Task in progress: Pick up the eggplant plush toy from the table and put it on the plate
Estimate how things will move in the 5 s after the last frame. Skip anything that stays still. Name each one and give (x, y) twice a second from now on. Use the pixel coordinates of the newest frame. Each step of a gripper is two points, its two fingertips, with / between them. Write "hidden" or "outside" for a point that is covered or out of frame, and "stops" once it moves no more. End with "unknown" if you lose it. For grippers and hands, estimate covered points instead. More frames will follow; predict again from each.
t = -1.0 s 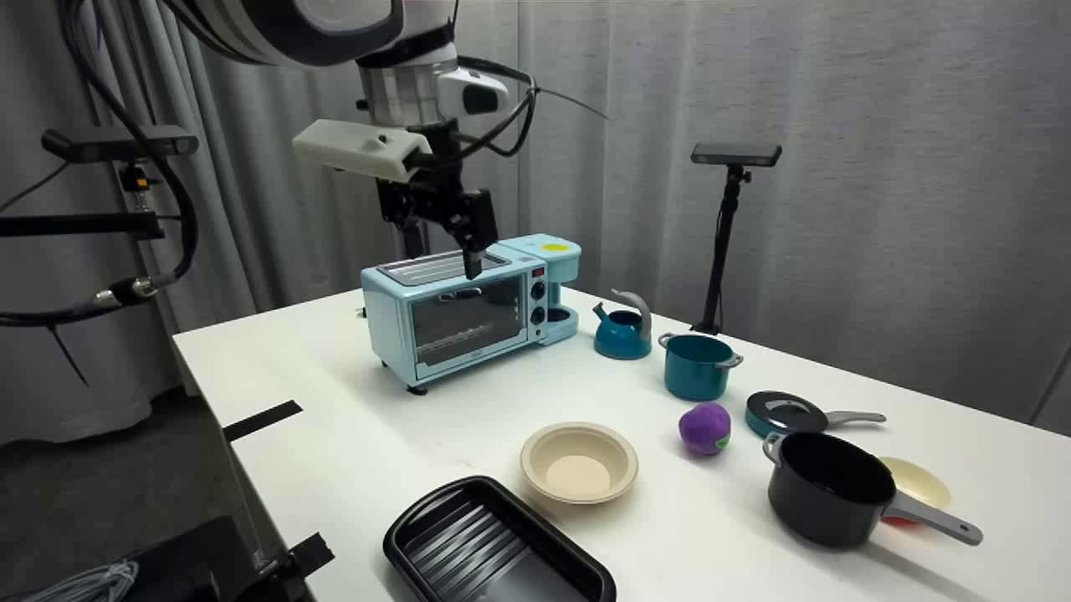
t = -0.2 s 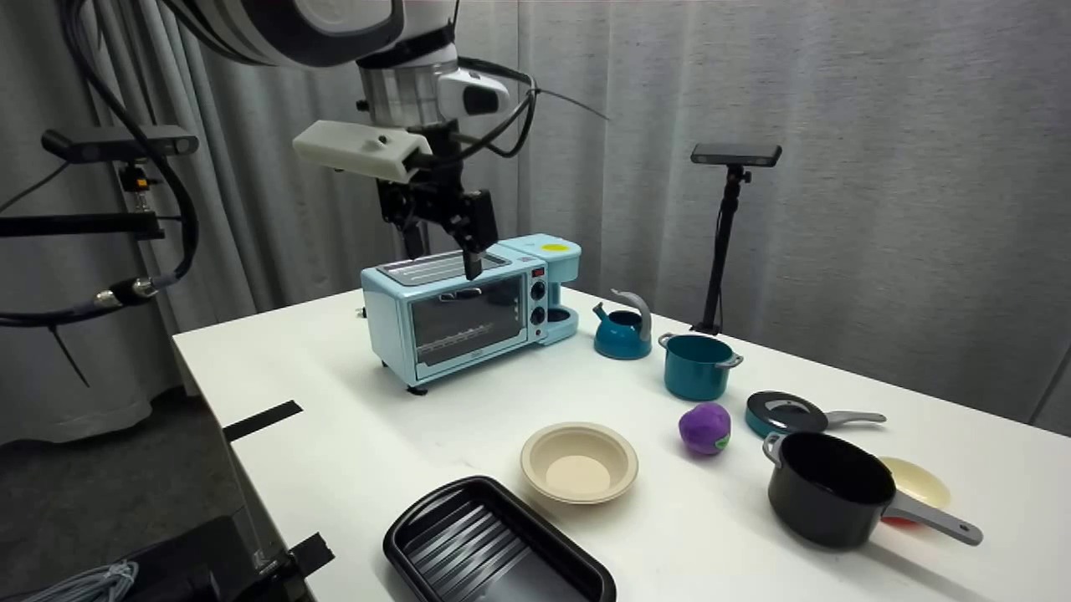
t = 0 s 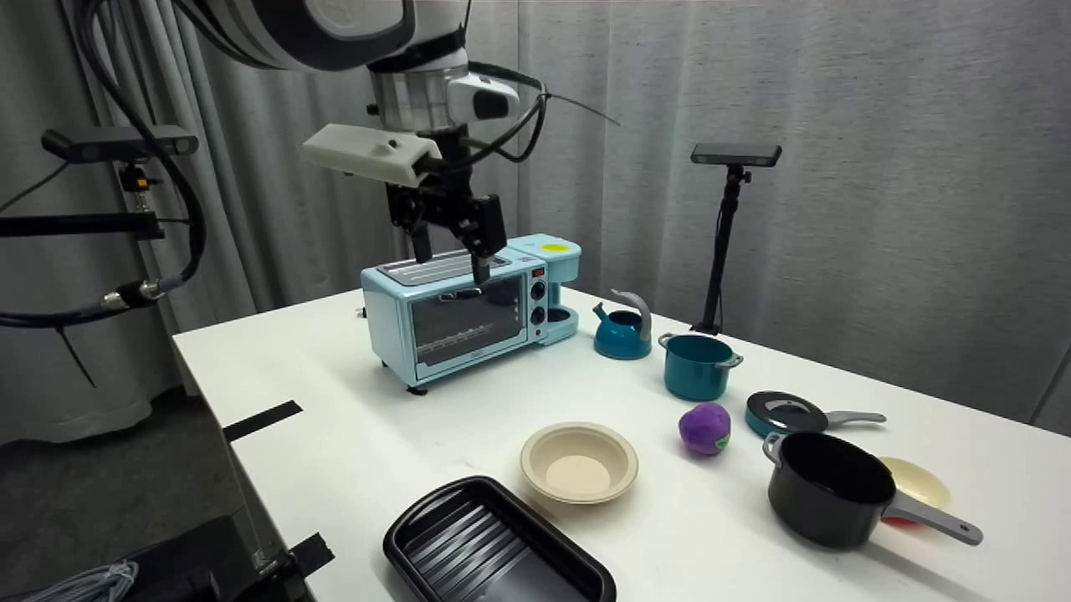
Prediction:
purple eggplant plush toy: (705, 428) (705, 428) (705, 428) (705, 428) (705, 428) (692, 400) (674, 361) (653, 328) (594, 380) (574, 440) (589, 459)
black robot gripper: (422, 261)/(482, 283) (506, 299)/(566, 323) (589, 348)/(653, 373) (636, 400)/(701, 425) (665, 416)/(728, 437) (665, 389)/(720, 407) (654, 347)/(700, 362) (640, 311)/(677, 323) (584, 360)/(618, 373) (562, 421)/(597, 436) (574, 436)/(618, 452)

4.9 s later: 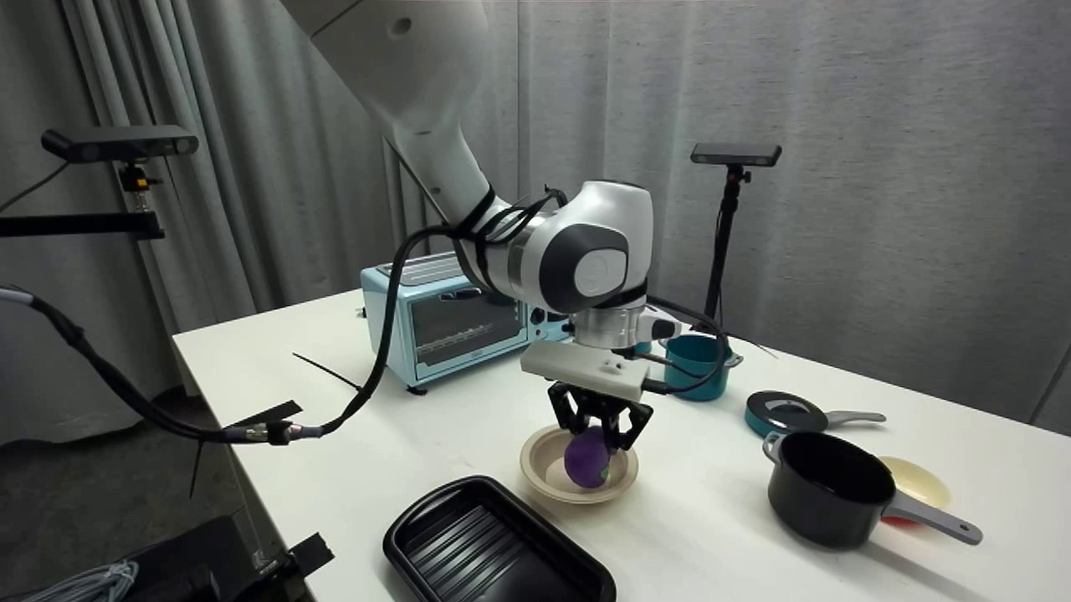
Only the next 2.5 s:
black robot gripper: (574, 436)/(613, 451) (572, 433)/(633, 453) (563, 395)/(627, 412) (566, 378)/(631, 393) stops

